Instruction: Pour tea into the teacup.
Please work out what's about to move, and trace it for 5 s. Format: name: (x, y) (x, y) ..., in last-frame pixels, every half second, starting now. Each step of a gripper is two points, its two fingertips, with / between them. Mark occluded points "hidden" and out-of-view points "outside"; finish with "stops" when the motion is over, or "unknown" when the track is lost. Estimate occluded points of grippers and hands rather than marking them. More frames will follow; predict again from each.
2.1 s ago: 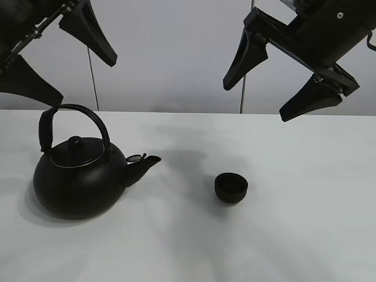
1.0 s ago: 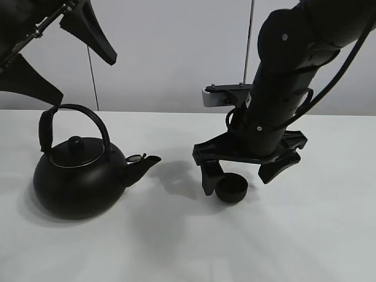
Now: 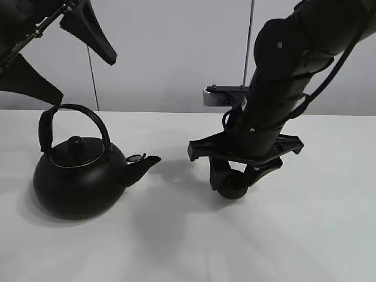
small black teacup: (232, 184) (191, 168) (184, 195) stops
right gripper: (215, 189)/(248, 185) (174, 174)/(208, 169) (166, 203)/(202, 194) (164, 188)/(215, 176) (194, 115)/(257, 110) (316, 90)/(340, 91) outside outside outside outside outside

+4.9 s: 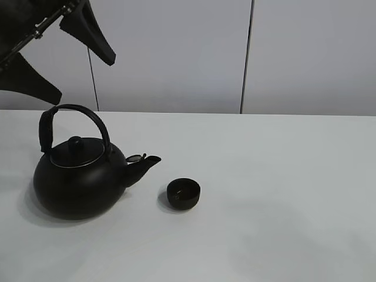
left gripper: (59, 100)/(113, 62) (58, 100)/(111, 62) (37, 98)/(79, 66) (16, 96)/(46, 70) (3, 101)/(24, 79) (16, 132)/(40, 106) (28, 163)/(55, 133) (31, 160)/(56, 132) (45, 148)/(65, 122) (50, 151)/(69, 129) (51, 149)/(69, 128)

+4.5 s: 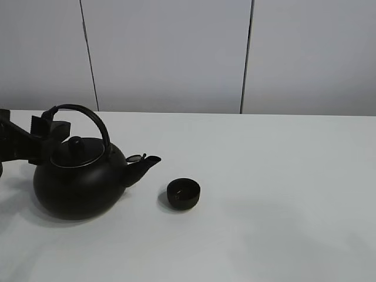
black teapot: (86, 169) (86, 169) (86, 169) (86, 169) (86, 169) (85, 169) (84, 169) (87, 168) (91, 161) (93, 151) (107, 147)
left gripper: (50, 152)/(69, 129) (51, 149)/(69, 128) (51, 146)/(69, 126) (52, 143)/(69, 125) (61, 144)/(68, 126) (65, 143)/(63, 124) (66, 146)/(62, 124) (71, 145)/(70, 122) (77, 137)/(77, 114) (78, 127)/(79, 104) (93, 123)/(96, 100)

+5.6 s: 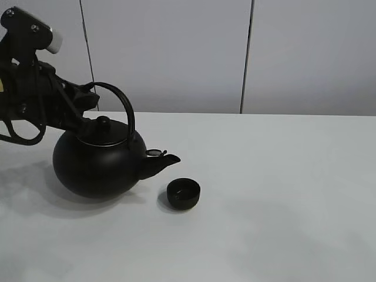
black teapot: (105, 150) (106, 148) (105, 149) (108, 146) (111, 145) (109, 147) (105, 147) (95, 149) (85, 150) (73, 148) (79, 160)
left gripper: (94, 127)/(98, 102) (94, 127)/(100, 99) (92, 132)/(100, 99) (95, 129)/(104, 96) (98, 127)/(108, 94) (98, 130)/(107, 96) (92, 129)/(100, 98) (79, 126)/(82, 102) (65, 123)/(65, 106) (54, 123)/(52, 106) (59, 136)/(58, 118)

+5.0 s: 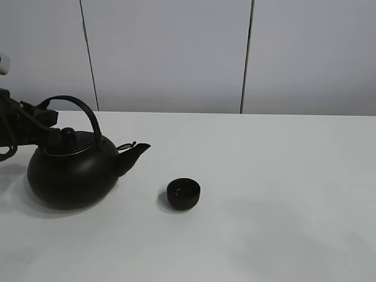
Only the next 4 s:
left gripper: (59, 136)/(58, 118) (52, 140)/(58, 119) (44, 143)/(58, 120) (23, 127)/(49, 104) (0, 103)/(36, 81) outside outside outside outside

